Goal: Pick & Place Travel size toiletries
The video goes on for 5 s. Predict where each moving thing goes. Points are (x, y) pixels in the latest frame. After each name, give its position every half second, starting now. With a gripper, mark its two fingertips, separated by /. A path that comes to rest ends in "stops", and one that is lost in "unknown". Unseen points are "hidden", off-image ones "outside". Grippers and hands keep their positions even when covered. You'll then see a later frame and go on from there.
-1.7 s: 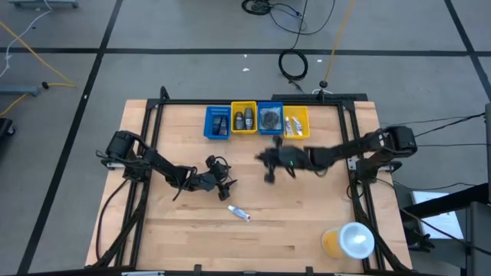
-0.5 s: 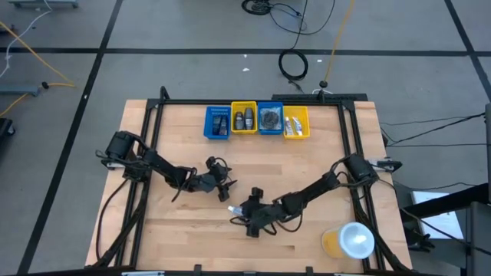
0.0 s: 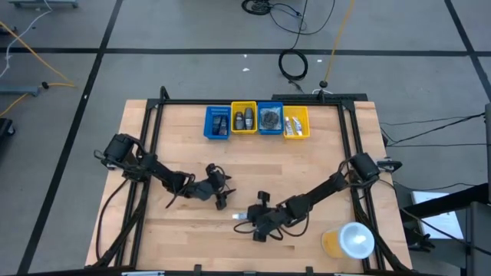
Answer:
white and blue toothpaste tube: (244, 216) (262, 173) (280, 130) hidden hidden hidden (293, 124) stops
robot's left gripper: (232, 178)/(236, 189) (233, 179)/(236, 189) (232, 175)/(236, 184) (231, 168)/(236, 178) (231, 168)/(235, 178) (231, 168)/(235, 178) (231, 170)/(235, 180) (231, 170)/(235, 179) (232, 169)/(236, 179) (227, 159)/(231, 169) (205, 146)/(208, 154)
robot's right gripper: (245, 217)/(246, 215) (258, 196)/(259, 194) (280, 134)/(281, 133) (291, 120)/(293, 119) (294, 123)/(296, 122) (292, 123)/(297, 121) (286, 135)/(291, 130) (300, 169)/(299, 162) (305, 171)/(304, 164) (303, 178)/(302, 170) (303, 179)/(302, 172)

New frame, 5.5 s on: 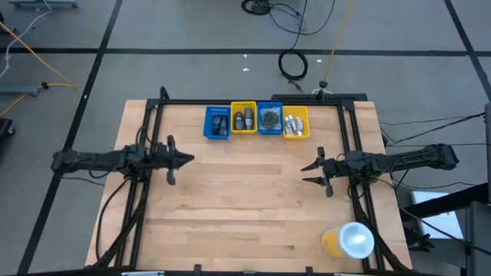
robot's left gripper: (195, 156)/(195, 156) (194, 159)/(194, 160) (192, 164)/(191, 165) stops

